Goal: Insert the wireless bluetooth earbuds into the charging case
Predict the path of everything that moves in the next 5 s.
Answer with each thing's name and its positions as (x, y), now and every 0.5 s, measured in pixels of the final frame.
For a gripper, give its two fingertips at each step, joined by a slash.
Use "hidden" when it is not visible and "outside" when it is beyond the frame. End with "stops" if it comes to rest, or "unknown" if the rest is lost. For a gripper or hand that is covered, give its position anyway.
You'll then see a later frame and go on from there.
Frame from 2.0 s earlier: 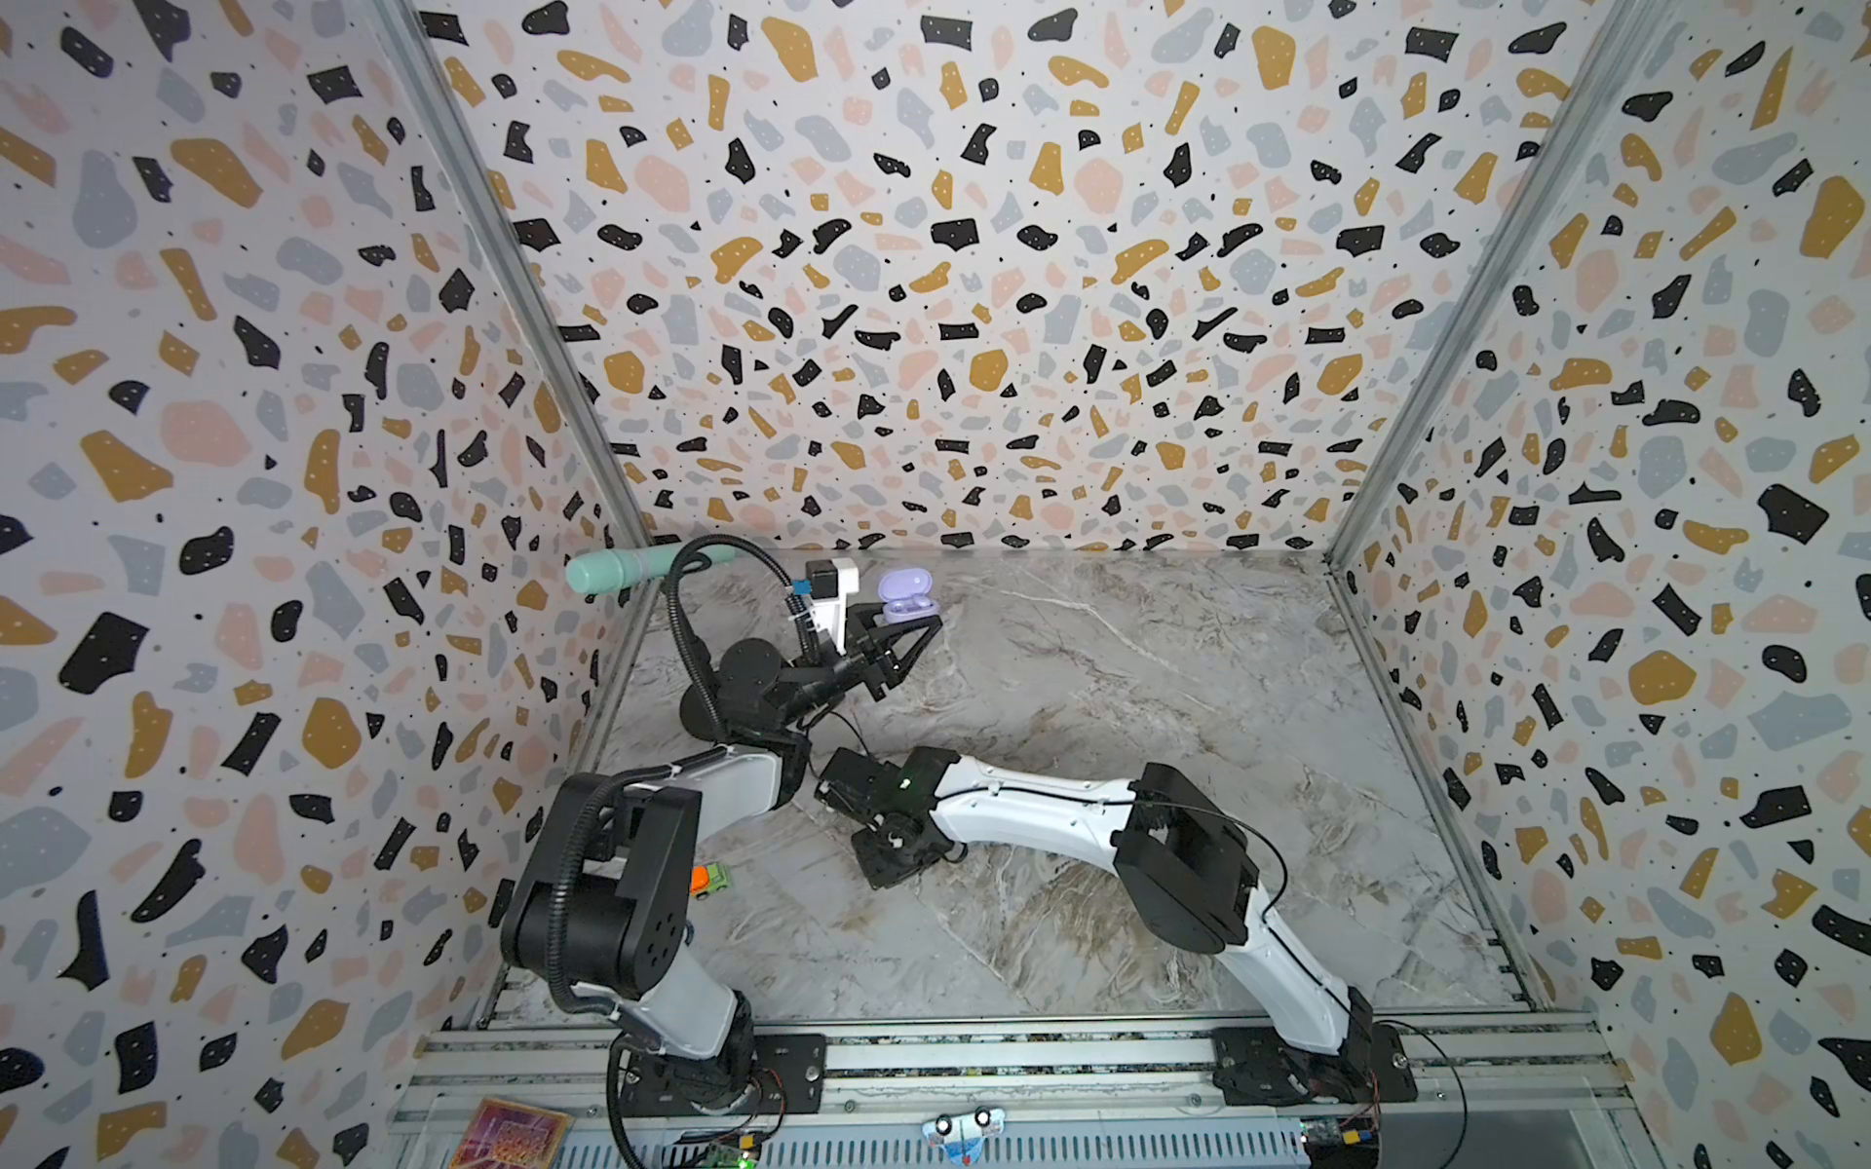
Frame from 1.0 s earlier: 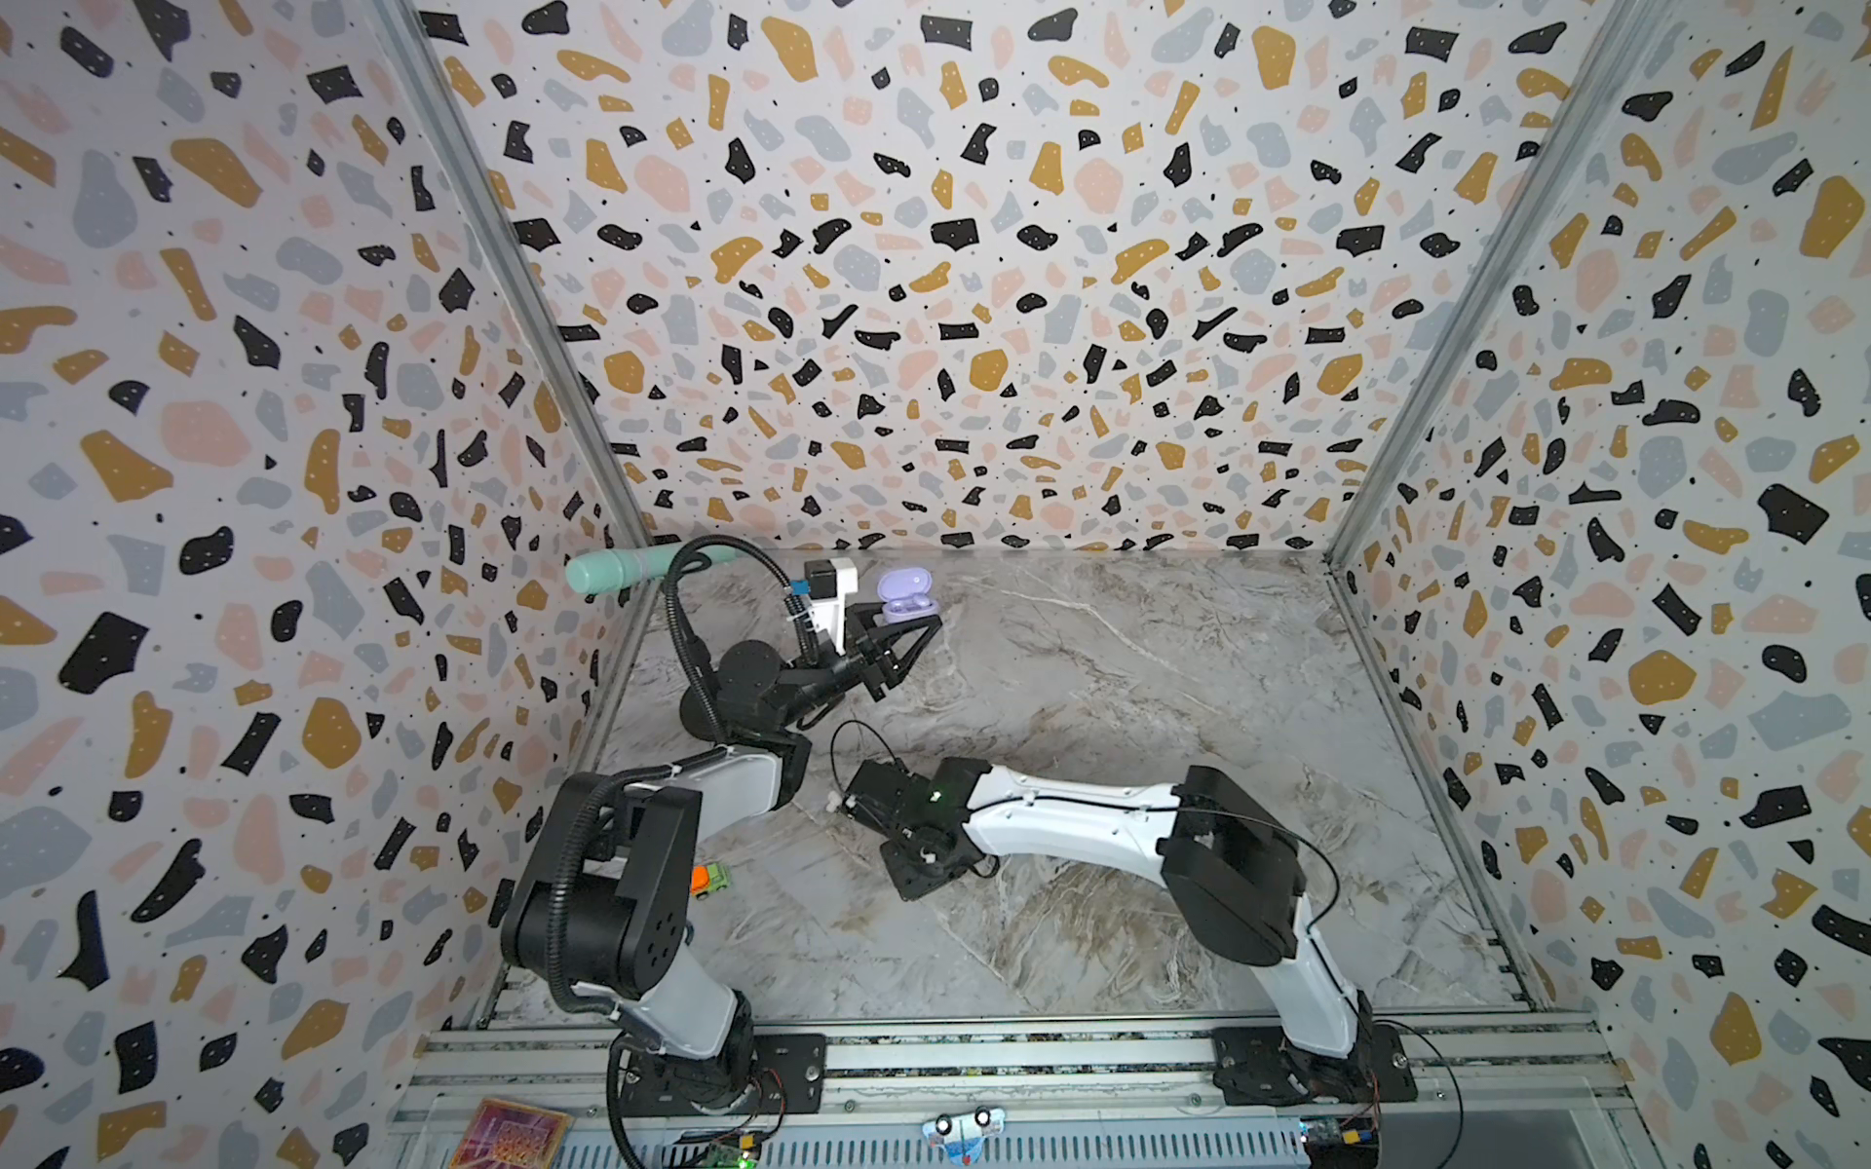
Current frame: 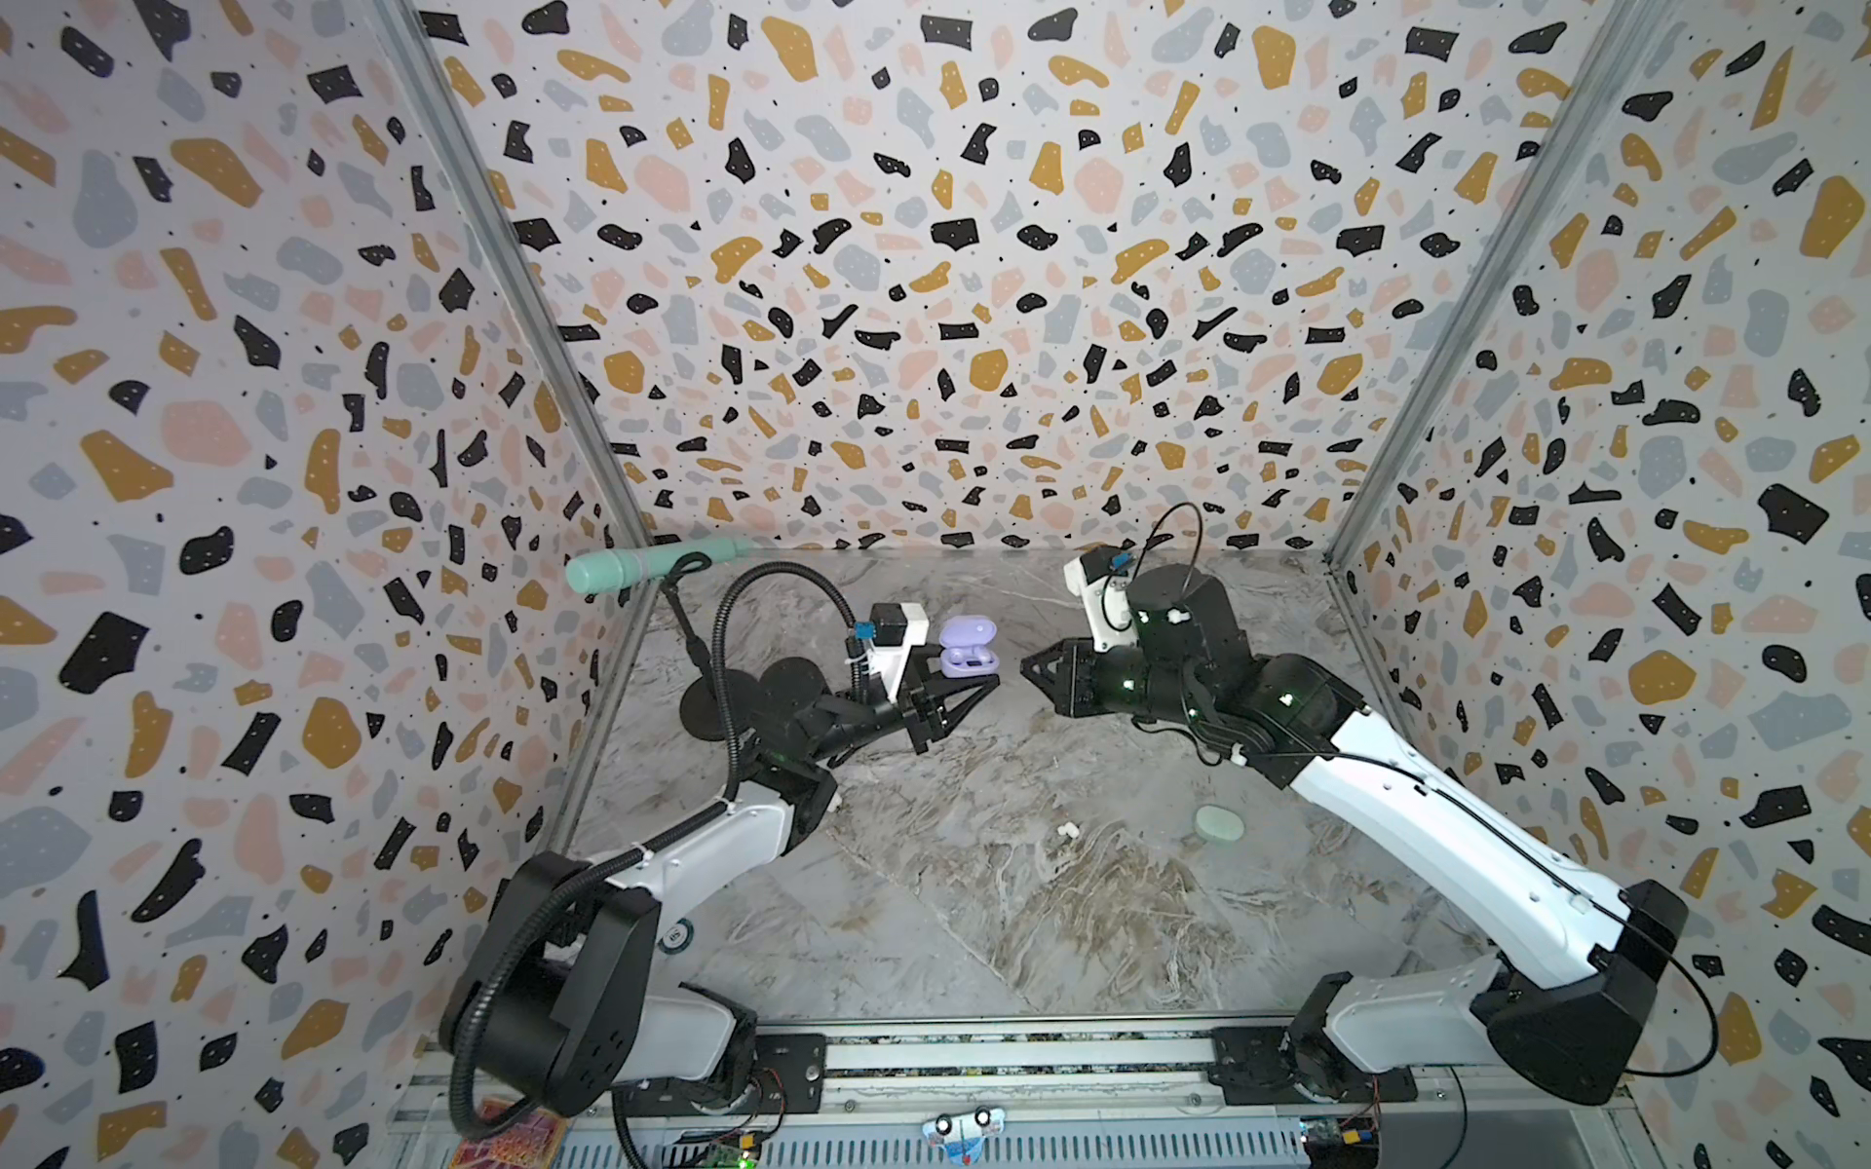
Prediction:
purple charging case: (968, 643) (971, 663) (968, 666) (968, 669) (968, 672) (966, 674) (965, 678) stops
robot's right gripper: (1021, 668)/(1030, 667) (972, 660)/(978, 659) (949, 667)/(956, 666) (946, 672)/(952, 672) (948, 672)/(957, 672) (952, 670)/(965, 670) (956, 672)/(972, 672) (987, 631)/(1015, 630) (958, 630)/(988, 629) (971, 685)/(1005, 683) (936, 681)/(987, 675)

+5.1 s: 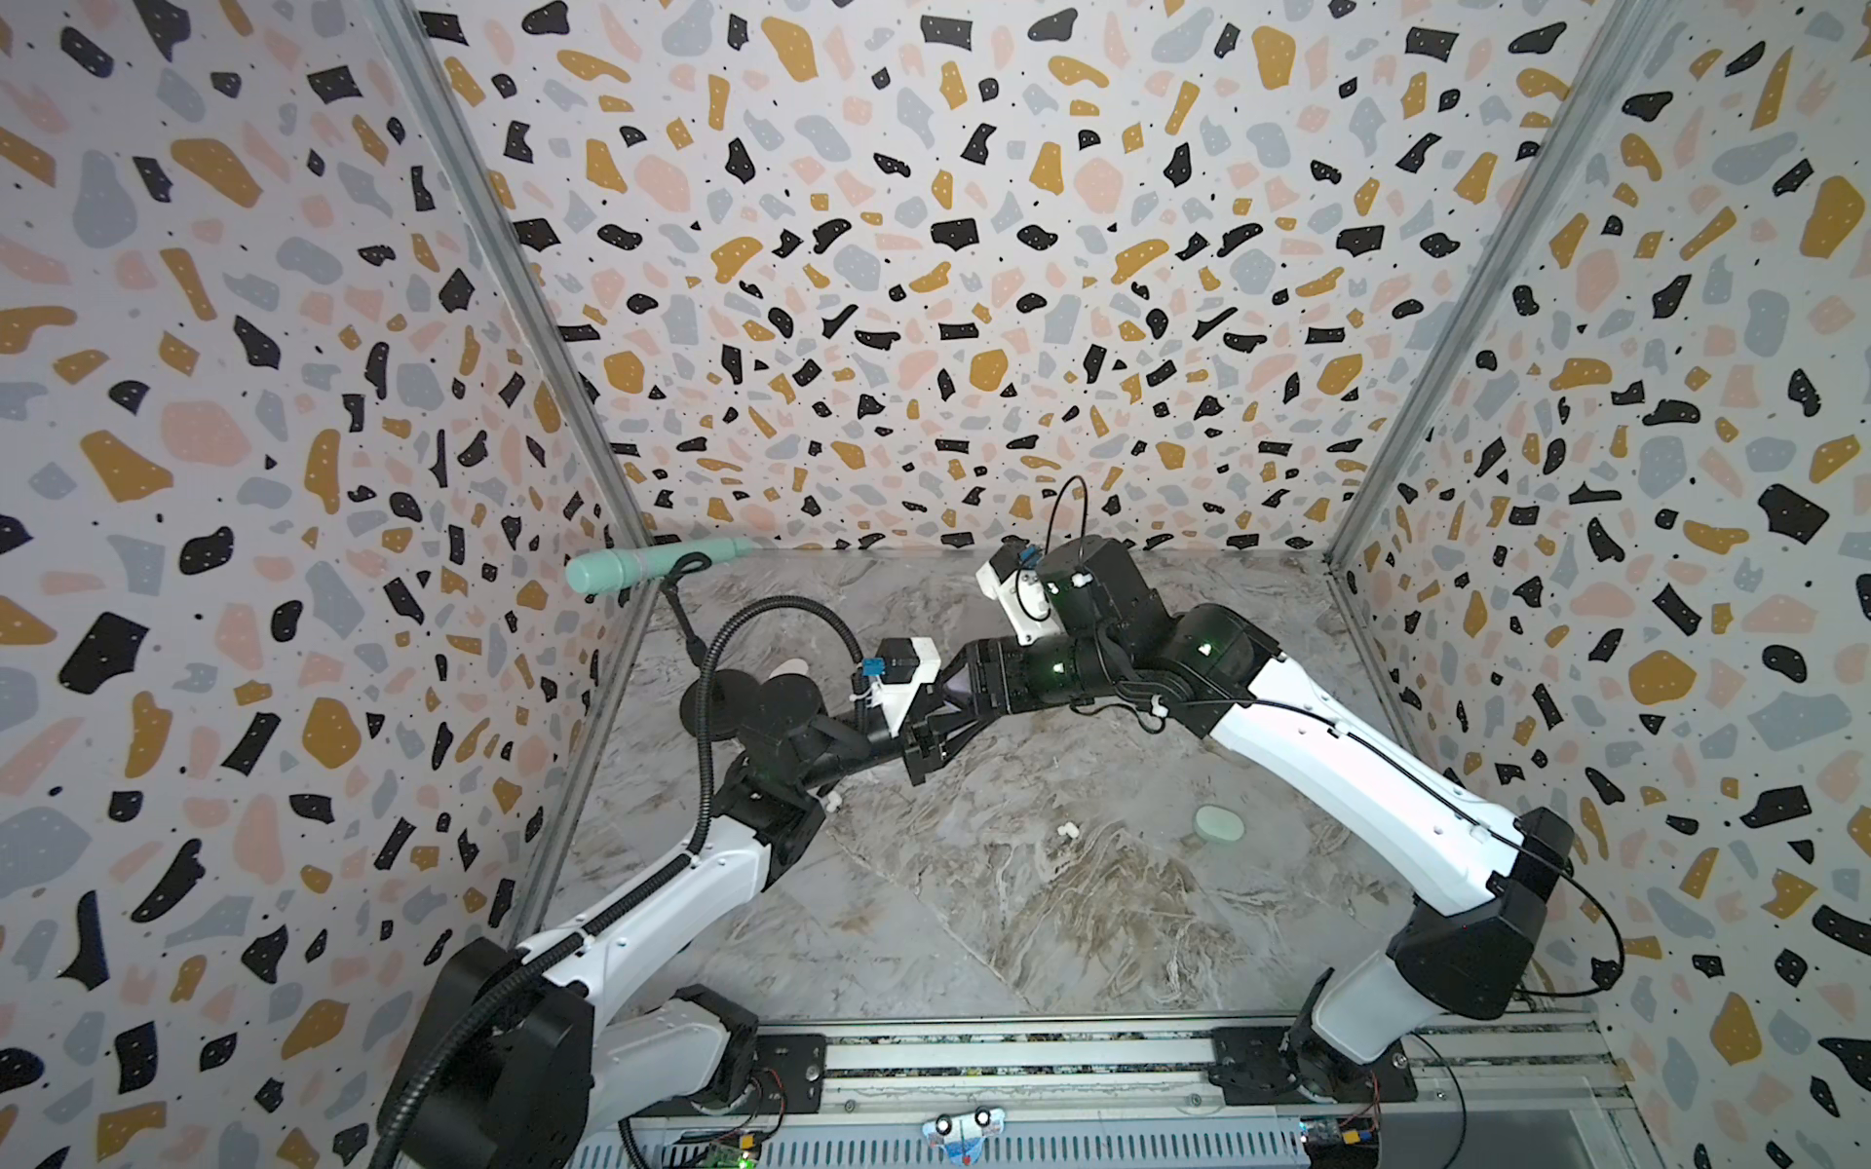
purple charging case: (965, 690) (965, 690) (1003, 684) hidden hidden hidden hidden (1237, 783) stops
robot's left gripper: (984, 679)/(998, 709) (984, 680)/(998, 710) (964, 656)/(1006, 721) (915, 675)/(974, 718) (894, 689)/(957, 724) (887, 689)/(952, 722) (878, 696)/(945, 726) (867, 695)/(936, 722) (816, 676)/(892, 691) (802, 661)/(872, 677) (782, 659)/(849, 674)
robot's right gripper: (936, 686)/(986, 679) (944, 691)/(985, 685) (984, 685)/(1024, 682) (1143, 702)/(1185, 712) (1216, 741)/(1256, 760) (1218, 762)/(1257, 781) (1216, 765)/(1261, 787) (1217, 754)/(1276, 781) (1202, 725)/(1265, 750) (1177, 726)/(1239, 749) (1174, 721)/(1238, 744)

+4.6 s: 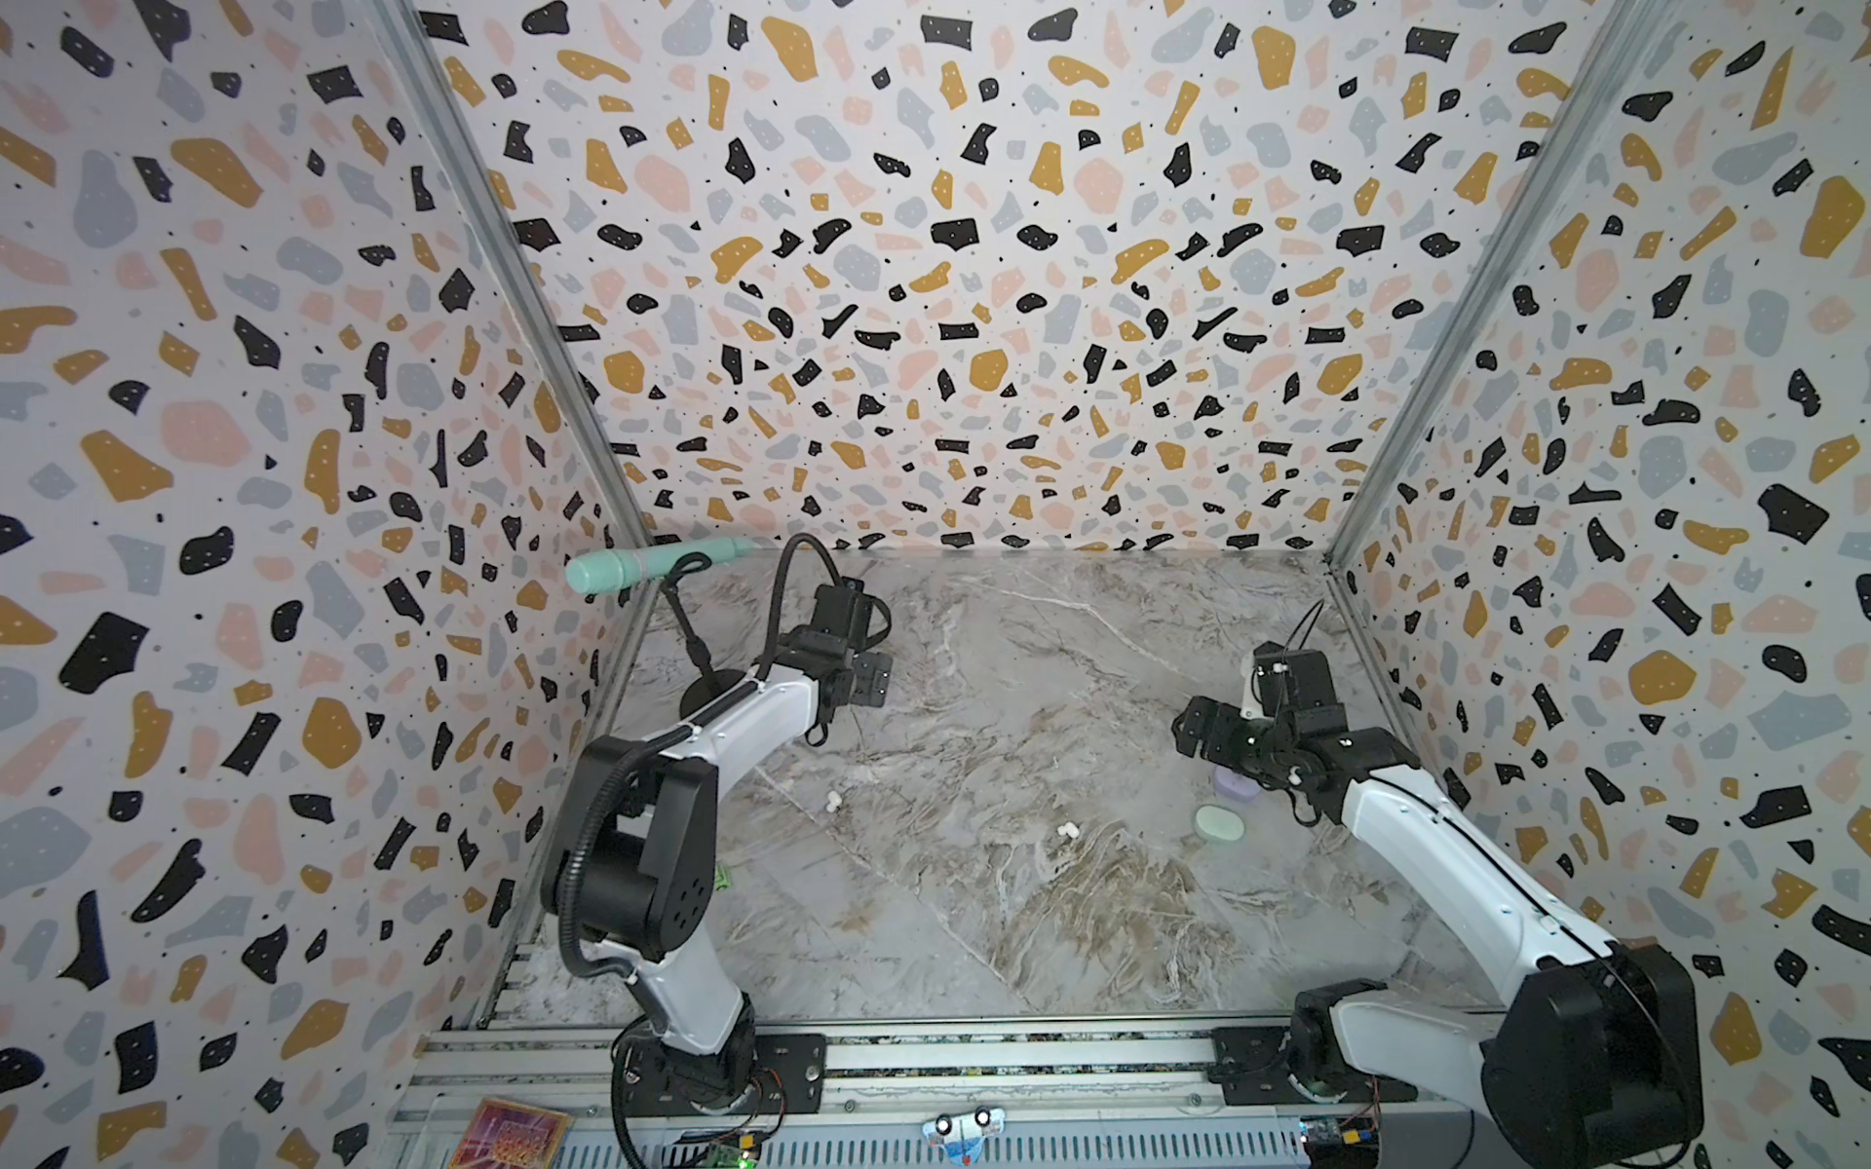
robot's left gripper: (798, 658)/(867, 674) (779, 663)/(845, 678) (775, 658)/(840, 671) (773, 665)/(835, 675) (780, 674)/(838, 681) (792, 673)/(842, 674) (788, 674)/(833, 668) (792, 675)/(831, 669) (798, 678)/(828, 673) (805, 678)/(832, 674) (897, 669)/(923, 674)
robot's right gripper: (1176, 726)/(1239, 749) (1174, 721)/(1237, 744) (1174, 720)/(1237, 744) (1175, 719)/(1239, 743) (1177, 720)/(1242, 744) (1177, 719)/(1242, 744) (1177, 719)/(1242, 743) (1177, 719)/(1242, 743) (1177, 719)/(1242, 743) (1174, 719)/(1239, 743) (1138, 720)/(1194, 736)

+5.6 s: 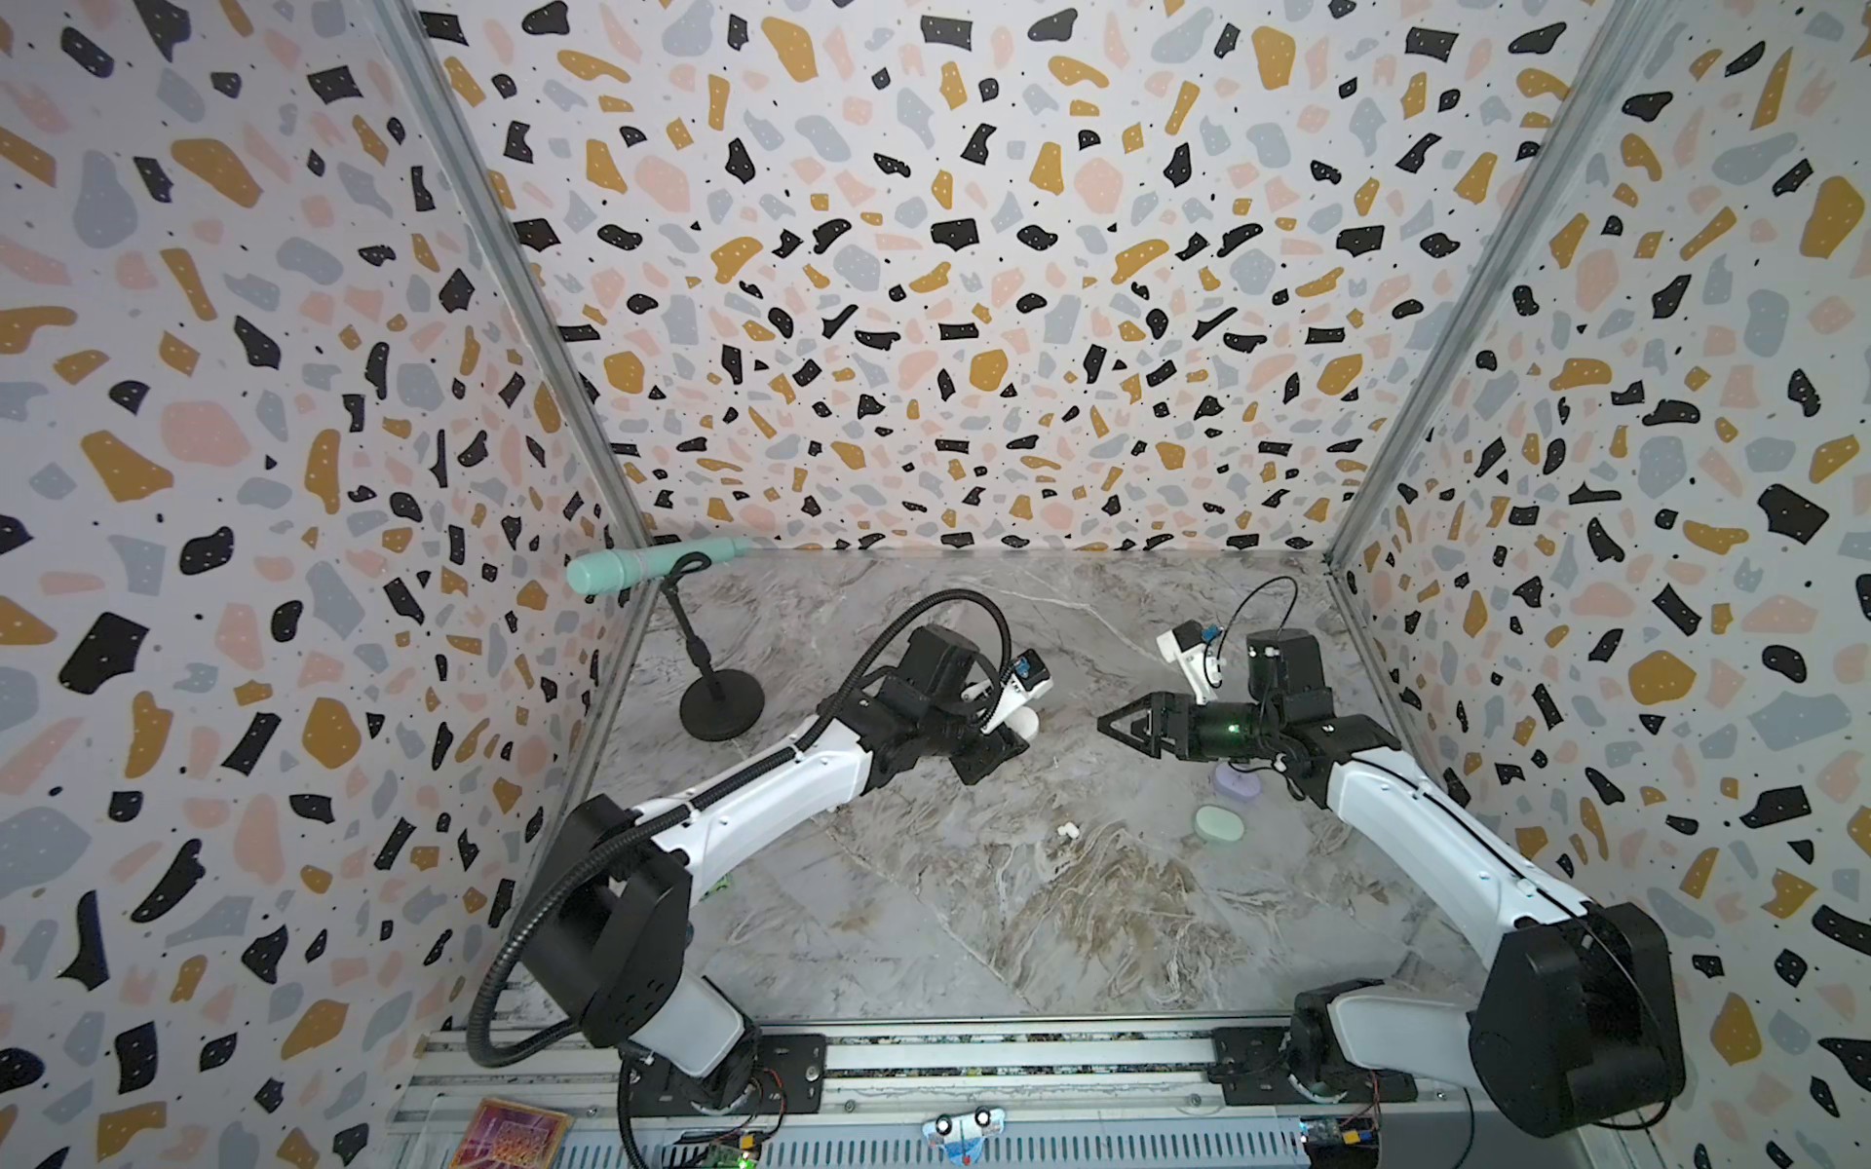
white charging case: (1020, 722) (1022, 736) (1023, 751) (1023, 754) (1023, 756) (1023, 757) (1023, 757) (1032, 750) (1055, 731) (1054, 698) (1049, 669)
robot's left gripper: (1006, 720)/(1023, 747) (1015, 744)/(1028, 776) (1014, 748)/(1026, 780) (1016, 747)/(1027, 780) (1019, 751)/(1030, 784) (1018, 755)/(1028, 788) (1018, 755)/(1027, 789) (1008, 735)/(1028, 808) (969, 716)/(1025, 776) (979, 704)/(1041, 724) (987, 691)/(1024, 674)
robot's right gripper: (1099, 724)/(1129, 730) (1057, 739)/(1075, 742) (1031, 753)/(1045, 759) (1026, 759)/(1035, 764) (1026, 757)/(1032, 760) (1025, 762)/(1030, 765) (1023, 768)/(1029, 771) (1023, 768)/(1028, 771) (1062, 732)/(1069, 736) (1069, 692)/(1072, 697) (1062, 674)/(1062, 679)

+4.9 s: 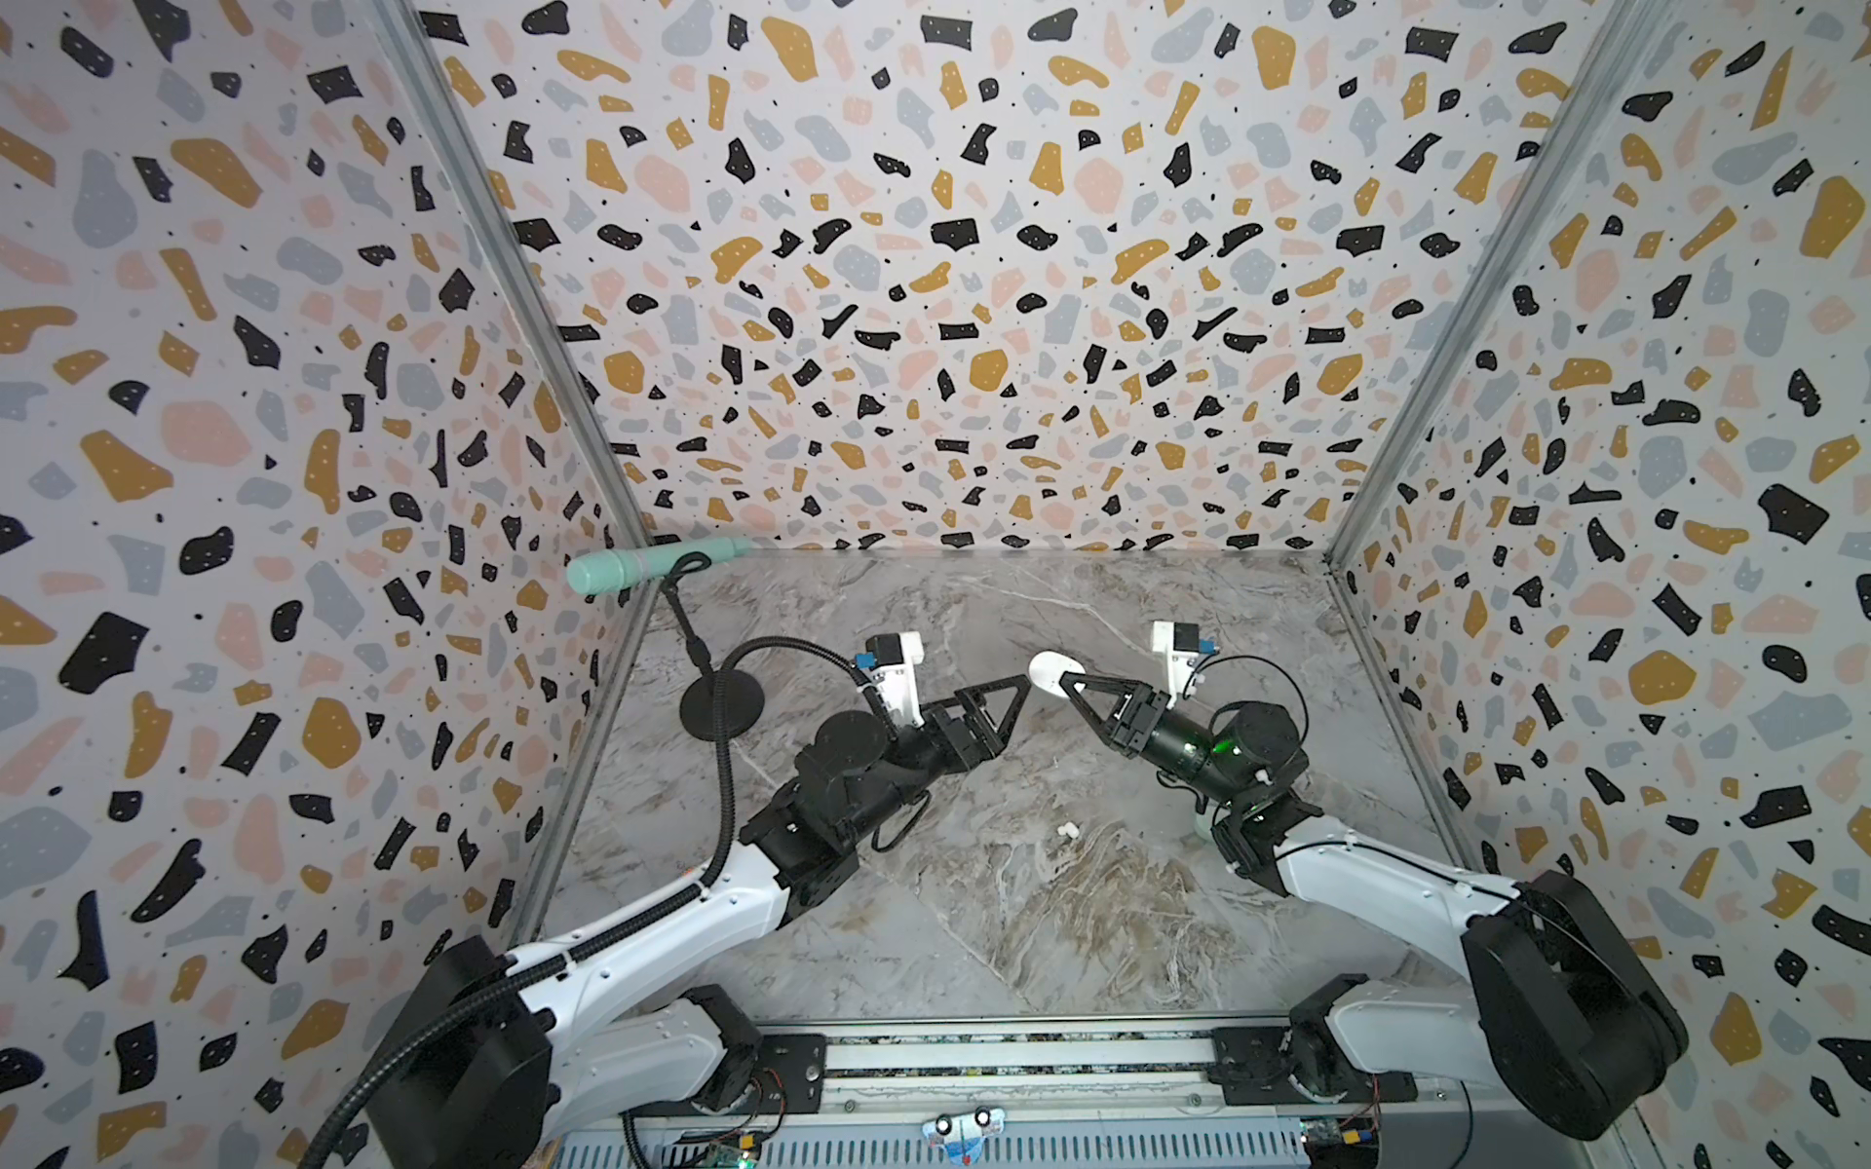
white charging case: (1052, 672) (1040, 674) (1029, 675) (1022, 668) (1020, 664) (1018, 666) (1011, 681) (1004, 698) (996, 710) stops
robot's left gripper: (984, 696)/(1027, 683) (1004, 687)/(1024, 665) (1010, 678)/(1021, 665) (1014, 679)/(1023, 669) (1017, 677)/(1023, 671) (1014, 678)/(1019, 673) (1009, 687)/(1015, 682) (991, 699)/(1006, 701) (987, 711)/(1006, 721) stops
robot's right gripper: (1064, 676)/(1064, 680) (1045, 676)/(1043, 681) (1036, 679)/(1034, 684) (1033, 675)/(1031, 679) (1033, 670)/(1029, 675) (1030, 672)/(1025, 677) (1034, 673)/(1028, 685) (1045, 691)/(1059, 725) (1018, 692)/(1036, 733) (1002, 701)/(1017, 737) (996, 699)/(1011, 730)

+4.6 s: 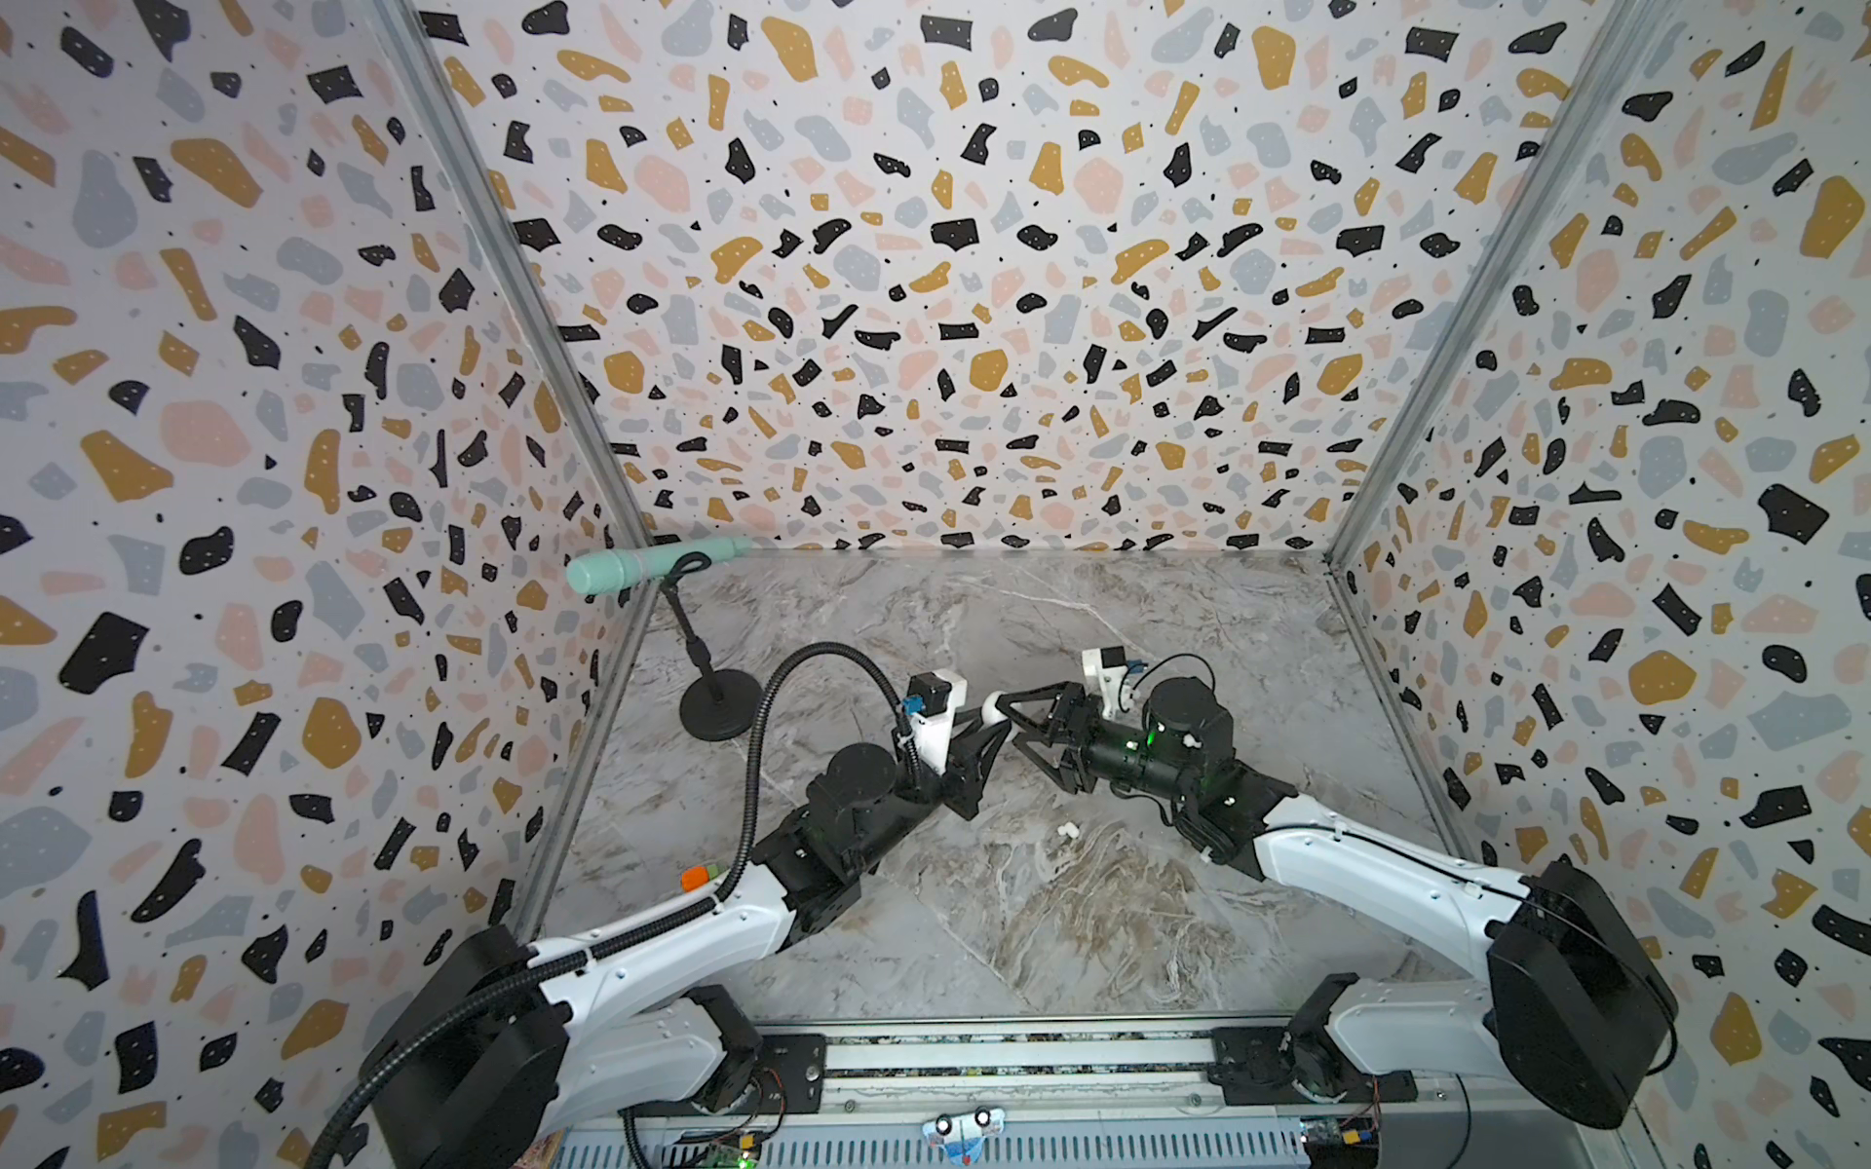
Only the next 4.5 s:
white charging case: (994, 710) (994, 713) (994, 715) (994, 716) (996, 716) (1006, 722) (1043, 749) (1042, 768) (1041, 787) (1038, 798)
robot's left gripper: (989, 712)/(1008, 723) (991, 714)/(1009, 725) (989, 713)/(1008, 724) (990, 712)/(1009, 724) (990, 710)/(1009, 722) (972, 707)/(1014, 733) (955, 723)/(1018, 781) (1000, 750)/(1040, 824) (1024, 773)/(1044, 844) (1030, 773)/(1045, 837)
robot's right gripper: (1000, 701)/(1014, 737) (997, 699)/(1011, 729) (992, 698)/(1006, 730) (991, 696)/(1003, 729) (993, 697)/(1002, 725) (996, 699)/(1006, 727) (1034, 736)/(1055, 759) (1031, 785)/(1055, 797) stops

